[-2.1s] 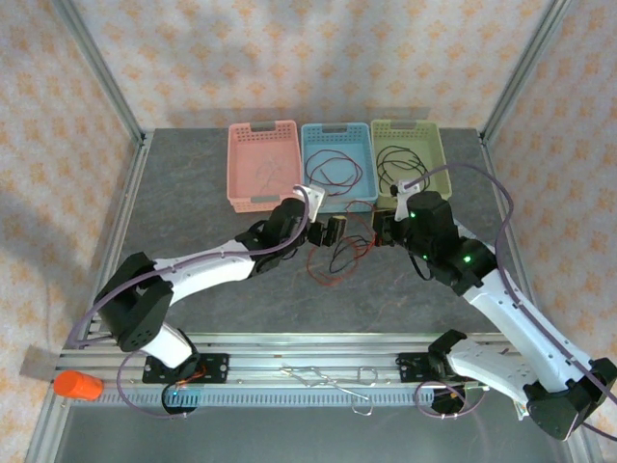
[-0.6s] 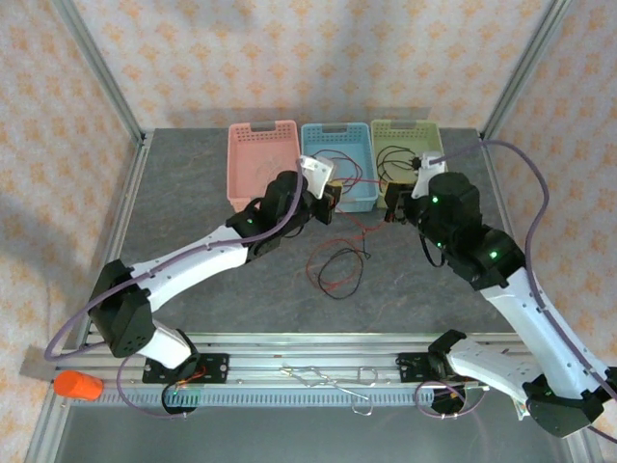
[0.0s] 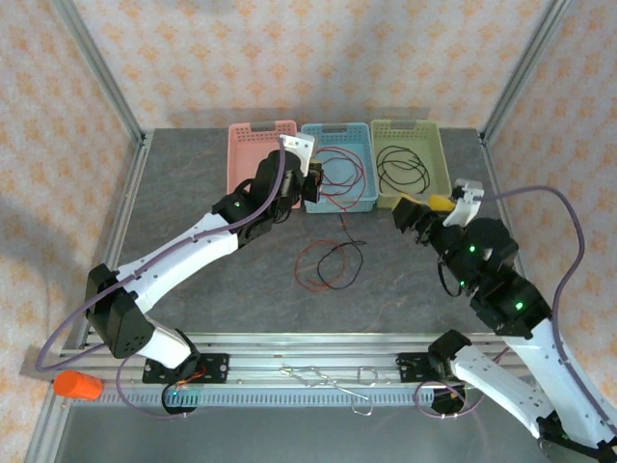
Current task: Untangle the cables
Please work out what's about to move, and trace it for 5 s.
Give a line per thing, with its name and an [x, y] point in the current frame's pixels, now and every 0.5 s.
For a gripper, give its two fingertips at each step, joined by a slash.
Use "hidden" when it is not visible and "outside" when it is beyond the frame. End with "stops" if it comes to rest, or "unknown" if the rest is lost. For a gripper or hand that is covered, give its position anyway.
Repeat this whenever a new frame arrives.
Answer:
red cable: [340, 180] [335, 176] [332, 173] [329, 170] [325, 166] [320, 162] [319, 158] [329, 156] [336, 154] [335, 159] [332, 170]
black cable: [341, 259] [335, 255] [333, 253] [333, 253] [331, 254] [328, 258] stops
robot's left gripper: [316, 163]/[316, 163] [312, 163]/[312, 163] [308, 159]/[309, 159] [307, 157]/[307, 157] [303, 156]/[303, 156] [280, 136]/[280, 136] [299, 147]/[299, 147] [314, 142]/[314, 142] [325, 145]/[325, 145] [317, 147]/[322, 146] [313, 148]/[324, 147]
robot's right gripper: [399, 195]/[427, 197] [366, 241]/[392, 237] [347, 239]/[368, 231] [335, 222]/[355, 215] [339, 222]/[343, 220] [343, 230]/[355, 226] [368, 224]/[394, 225] [380, 190]/[402, 198] [374, 179]/[393, 187] [369, 175]/[388, 183] [375, 181]/[394, 189]

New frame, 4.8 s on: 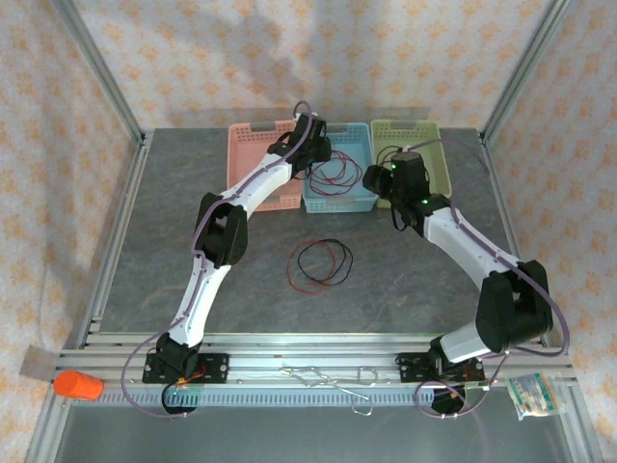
red cable: [312, 266] [312, 266] [312, 266] [312, 266] [312, 266] [312, 266] [311, 265] [311, 260] [317, 247] [327, 224] [341, 202]
robot's left gripper: [312, 148]/[323, 146] [313, 158]/[326, 159] [277, 225]/[290, 226] [279, 252]/[290, 252] [275, 253]/[284, 251] [273, 252]/[281, 249] [273, 253]/[281, 250] [274, 253]/[284, 250] [274, 249]/[291, 245] [282, 240]/[305, 238] [285, 224]/[306, 228]
robot's right gripper: [372, 174]/[391, 182] [370, 201]/[389, 206] [349, 238]/[363, 239] [328, 252]/[340, 251] [325, 250]/[337, 248] [325, 250]/[334, 247] [326, 251]/[331, 249] [332, 251]/[332, 251] [337, 230]/[337, 230] [345, 207]/[345, 207] [368, 193]/[368, 193]

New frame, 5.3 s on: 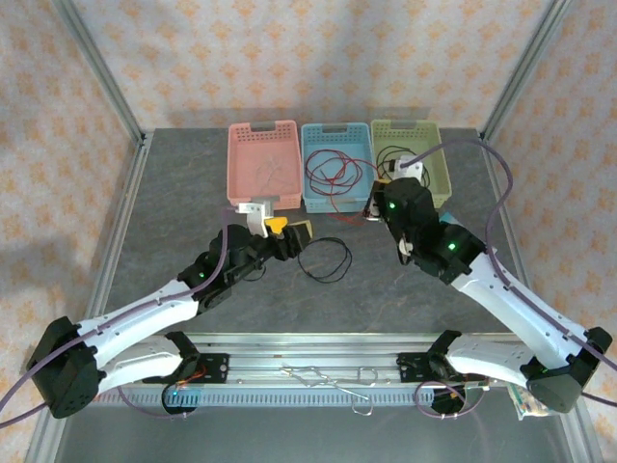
red cable: [353, 190] [350, 177] [346, 164] [344, 161] [342, 165] [340, 169] stops
robot's left gripper: [286, 219]/[308, 223] [286, 195]/[312, 196] [281, 171]/[307, 170] [280, 161]/[305, 159] [284, 169]/[309, 166] [286, 173]/[311, 171] [293, 188]/[318, 188] [278, 231]/[303, 231] [262, 255]/[285, 251] [245, 252]/[265, 244] [241, 256]/[258, 246]
robot's right gripper: [380, 183]/[380, 183] [385, 165]/[385, 165] [371, 151]/[371, 151] [352, 144]/[352, 144] [358, 150]/[358, 150] [353, 152]/[362, 153] [350, 147]/[359, 148] [337, 212]/[346, 212] [318, 250]/[327, 250] [299, 254]/[309, 253] [295, 258]/[305, 257]

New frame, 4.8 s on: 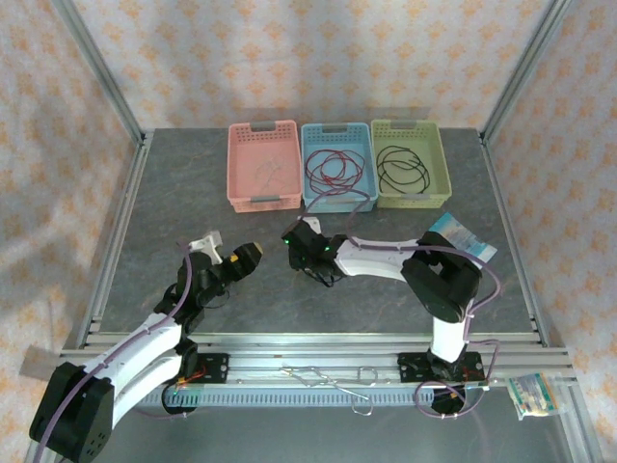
black cable: [325, 259] [325, 259] [325, 259] [325, 259] [333, 253] [369, 219] [404, 176] [410, 168] [406, 169] stops
robot's left gripper: [241, 256]/[258, 246] [241, 257]/[257, 246] [242, 258]/[258, 247] [242, 258]/[258, 248] [269, 252]/[287, 245] [301, 219]/[321, 216] [325, 174]/[349, 174] [344, 154]/[370, 157] [351, 157]/[377, 160] [349, 159]/[375, 161] [333, 163]/[360, 165]
robot's right gripper: [296, 255]/[306, 254] [297, 262]/[307, 261] [299, 262]/[305, 261] [301, 262]/[301, 262] [315, 241]/[315, 241] [359, 202]/[359, 202] [403, 155]/[403, 155] [416, 139]/[416, 139] [406, 144]/[406, 144] [394, 142]/[399, 144] [401, 140]/[407, 143]

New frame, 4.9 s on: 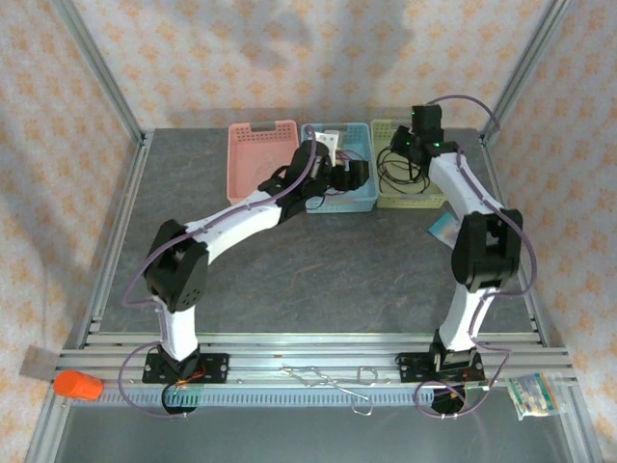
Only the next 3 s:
robot's left gripper: [339, 163]/[365, 165] [300, 192]/[329, 195] [260, 229]/[290, 230] [216, 210]/[251, 209] [183, 218]/[220, 213] [178, 224]/[214, 219] [178, 221]/[214, 217]
robot's right gripper: [398, 140]/[404, 143] [383, 176]/[395, 180] [377, 213]/[407, 220] [410, 206]/[442, 218] [415, 211]/[448, 220] [417, 210]/[451, 217] [413, 214]/[446, 219]

